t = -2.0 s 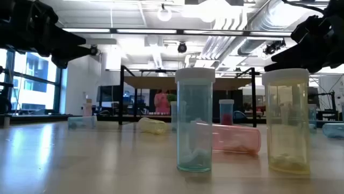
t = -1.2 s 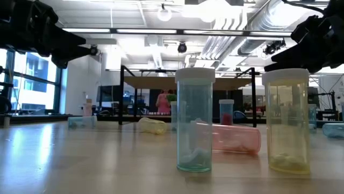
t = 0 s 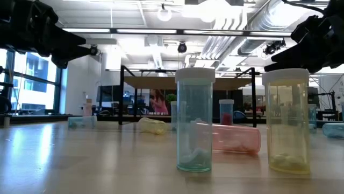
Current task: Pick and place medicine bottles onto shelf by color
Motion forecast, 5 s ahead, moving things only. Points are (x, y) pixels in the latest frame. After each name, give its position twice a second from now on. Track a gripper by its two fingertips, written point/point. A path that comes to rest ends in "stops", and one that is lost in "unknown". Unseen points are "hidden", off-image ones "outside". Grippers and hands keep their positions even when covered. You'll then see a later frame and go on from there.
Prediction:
robot's left gripper: (91, 51)/(86, 43) (91, 51)/(86, 43) (91, 51)/(86, 43) (91, 51)/(86, 43) (91, 50)/(84, 41) (89, 48)/(81, 37) (92, 56)/(90, 45) (91, 35)/(92, 26) (92, 30)/(95, 27) (91, 58)/(94, 55) (89, 81)/(97, 78)

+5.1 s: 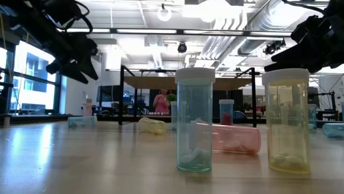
pink medicine bottle: (88, 113) (88, 113) (88, 113) (88, 113) (88, 113) (88, 113) (88, 111) (95, 103) (110, 71) (128, 34) (146, 38)
robot's left gripper: (88, 83)/(97, 80) (86, 93)/(97, 90) (85, 100)/(97, 98) (83, 106)/(95, 106) (82, 108)/(94, 108) (84, 109)/(91, 108) (85, 109)/(90, 108) (95, 97)/(100, 96) (110, 66)/(115, 65) (127, 30)/(131, 28) (145, 33)/(149, 33)

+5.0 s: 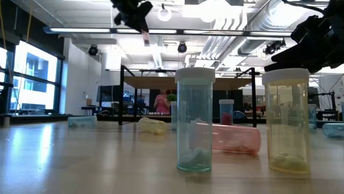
pink medicine bottle: (146, 38) (148, 61) (147, 65) (147, 70) (146, 73) stops
robot's left gripper: (145, 33)/(149, 33) (147, 57)/(150, 57) (148, 65)/(151, 64) (146, 70)/(149, 70) (145, 71)/(148, 70) (145, 71)/(148, 71) (144, 71)/(147, 71) (143, 71)/(148, 71) (147, 66)/(152, 65) (150, 52)/(155, 51) (157, 44)/(159, 39)

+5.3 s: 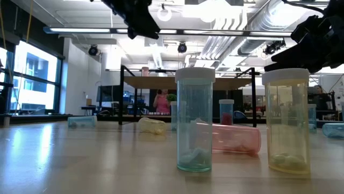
robot's left gripper: (158, 38)/(159, 32) (152, 41)/(151, 34) (146, 43)/(145, 36) (132, 21)/(129, 12) (123, 26)/(119, 17) stops
robot's right gripper: (270, 62)/(264, 71) (270, 62)/(264, 71) (266, 46)/(261, 57) (265, 16)/(259, 28) (251, 37)/(249, 46) (242, 55)/(240, 63) (233, 47)/(229, 56) (235, 71)/(227, 78) (229, 93)/(220, 98) (228, 104)/(219, 108) (227, 110)/(221, 112)

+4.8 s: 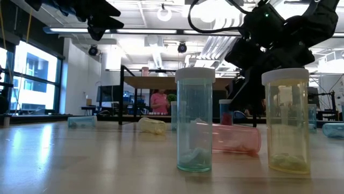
blue medicine bottle with red contents: (226, 115) (225, 113) (222, 109) (207, 92) (191, 70) (174, 53) (169, 63) (172, 70) (172, 72) stops
robot's right gripper: (228, 110)/(221, 113) (226, 110)/(222, 112) (220, 103)/(216, 105) (201, 87)/(200, 90) (180, 63)/(180, 67) (173, 48)/(174, 51) (167, 61)/(168, 63) (170, 65)/(171, 67) (169, 70)/(170, 71) stops

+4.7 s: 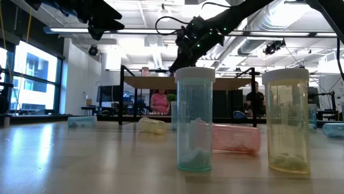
robot's right gripper: (170, 70)/(171, 72) (169, 70)/(172, 72) (169, 69)/(171, 71) (171, 58)/(173, 61) (189, 51)/(190, 54) (180, 65)/(181, 67) (173, 71)/(174, 73) (170, 73)/(171, 74) stops

